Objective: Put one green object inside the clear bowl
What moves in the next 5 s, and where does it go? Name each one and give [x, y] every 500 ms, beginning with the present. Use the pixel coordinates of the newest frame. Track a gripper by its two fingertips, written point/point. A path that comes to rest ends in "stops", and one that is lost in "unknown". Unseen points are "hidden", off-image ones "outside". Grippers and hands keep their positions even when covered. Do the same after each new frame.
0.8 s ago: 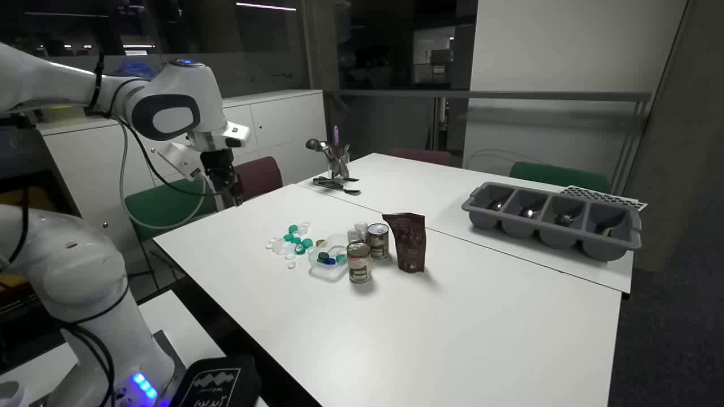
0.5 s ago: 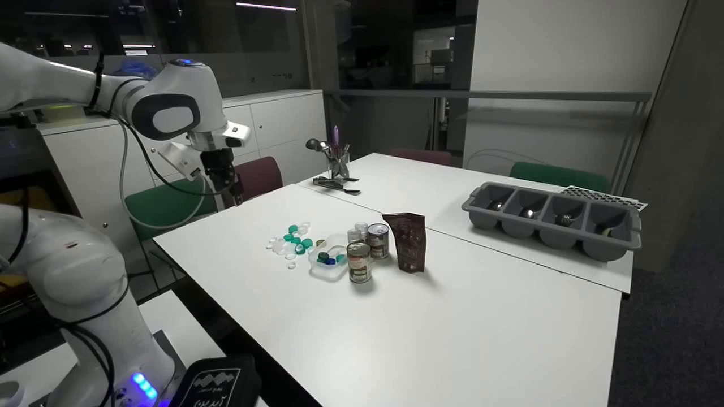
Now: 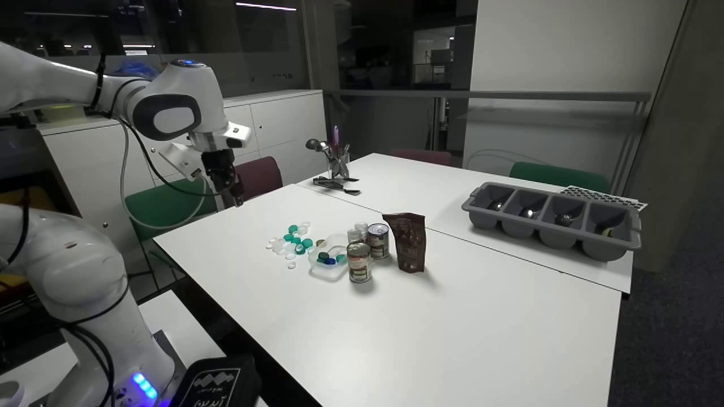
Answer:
black robot gripper: [240, 206]/[234, 200] [254, 207]/[249, 200] [271, 196]/[273, 190] [282, 199]/[283, 192] [283, 200]/[283, 192] [298, 212]/[288, 202] [311, 224]/[293, 212] [313, 230]/[296, 218] [314, 236]/[298, 224] stops

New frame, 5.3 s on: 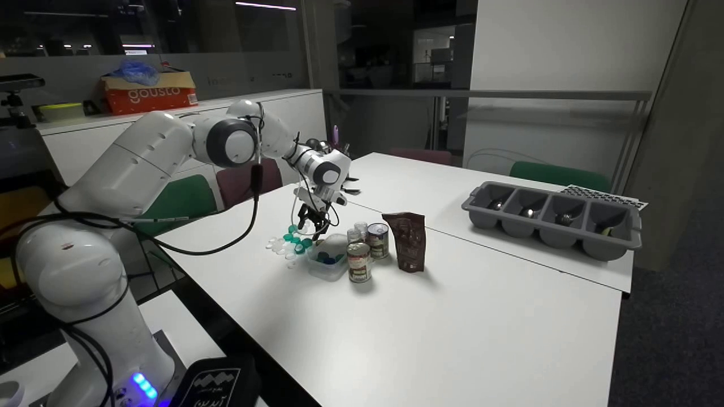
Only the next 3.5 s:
green bottle cap: [308, 243] [308, 243] [308, 243] [308, 238] [308, 229] [313, 228] [321, 234] [327, 239]
black robot gripper: [316, 241]/[300, 228] [316, 244]/[300, 232] [313, 244]/[302, 238] [311, 238]/[304, 235] [312, 230]/[304, 226] [317, 231]/[309, 226] [324, 236]/[317, 231] [330, 241]/[324, 235]

